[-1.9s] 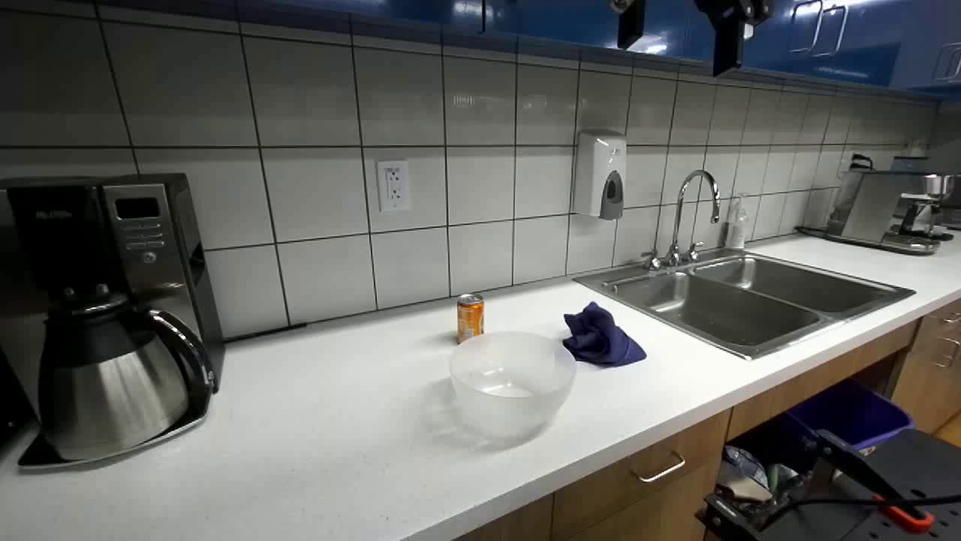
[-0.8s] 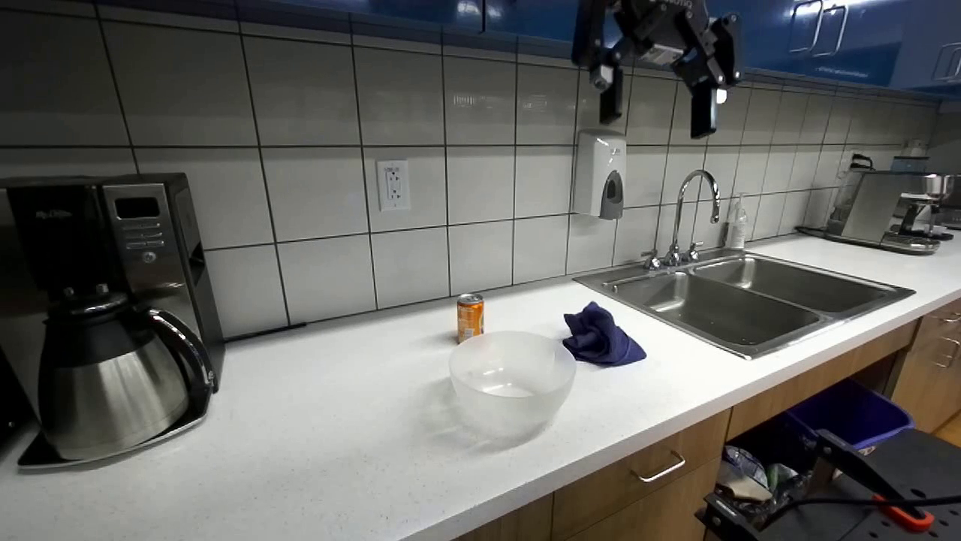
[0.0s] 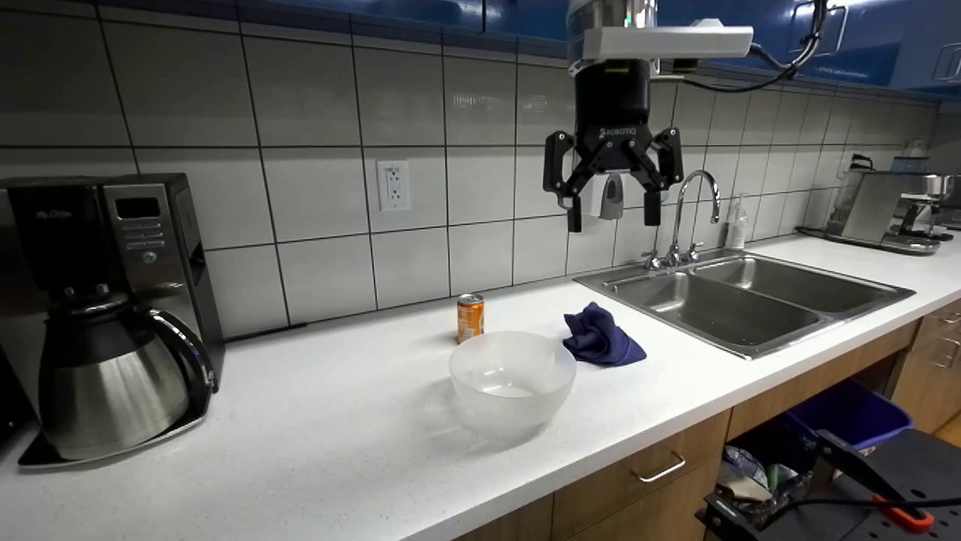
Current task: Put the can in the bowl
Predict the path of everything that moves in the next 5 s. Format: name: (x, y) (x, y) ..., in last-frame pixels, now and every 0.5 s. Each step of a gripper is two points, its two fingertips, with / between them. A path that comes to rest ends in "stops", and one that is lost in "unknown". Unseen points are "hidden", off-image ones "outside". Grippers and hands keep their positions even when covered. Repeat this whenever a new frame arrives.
gripper: (647, 224)/(578, 231) (630, 251)/(569, 259) (614, 269)/(557, 277) (592, 286)/(540, 293) (565, 297)/(518, 303) (536, 295)/(492, 298) (509, 293)/(466, 293) (498, 295)/(457, 294) (496, 301)/(455, 300) (494, 305)/(453, 304) (491, 309)/(451, 308)

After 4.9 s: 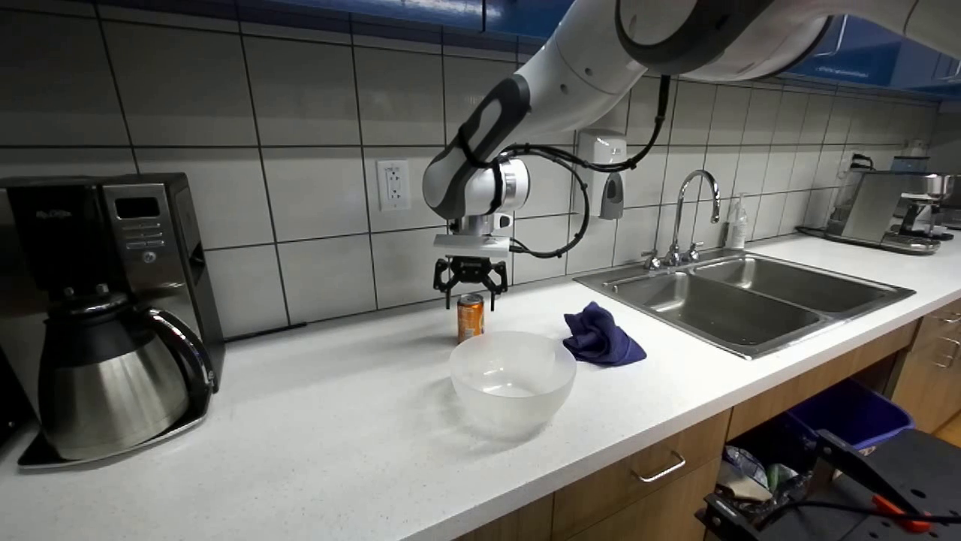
orange soda can: (470, 320) (471, 320) (472, 319) (474, 318) (484, 313) (493, 308) (519, 306) (545, 301) (562, 287) (560, 284) (543, 299)
gripper: (491, 309)/(451, 308) (486, 308)/(454, 307) (483, 309)/(456, 308) (487, 307)/(460, 307) (493, 303)/(466, 303) (507, 295)/(478, 295) (534, 292)/(505, 292) (561, 288)/(530, 287) (581, 271)/(548, 270) (582, 267)/(548, 265) (561, 282)/(525, 282)

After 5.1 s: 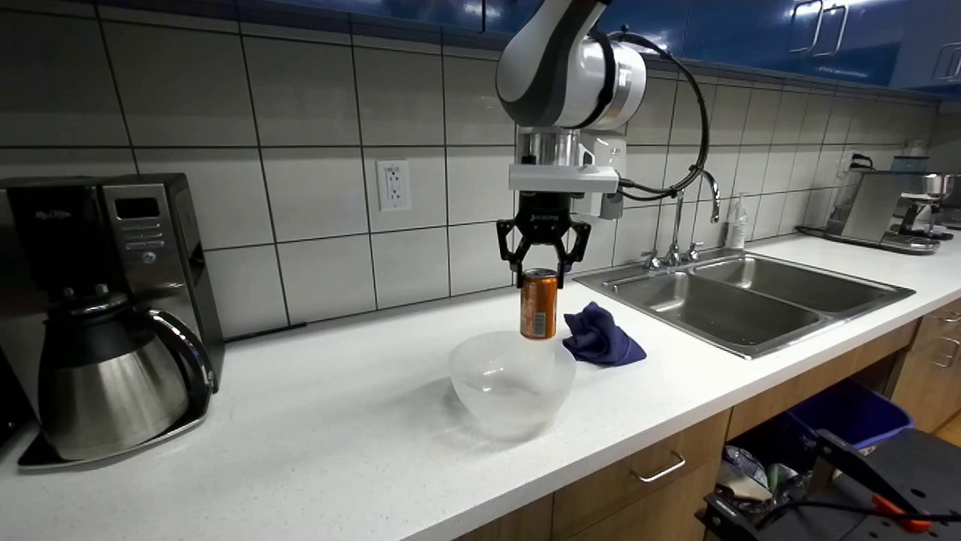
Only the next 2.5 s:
orange soda can: (539, 304) (525, 340) (514, 365) (521, 377) stops
gripper: (557, 287)/(521, 287) (542, 322)/(506, 323) (531, 344)/(495, 347) (540, 338)/(487, 342) (554, 304)/(499, 307) (597, 292)/(535, 296)

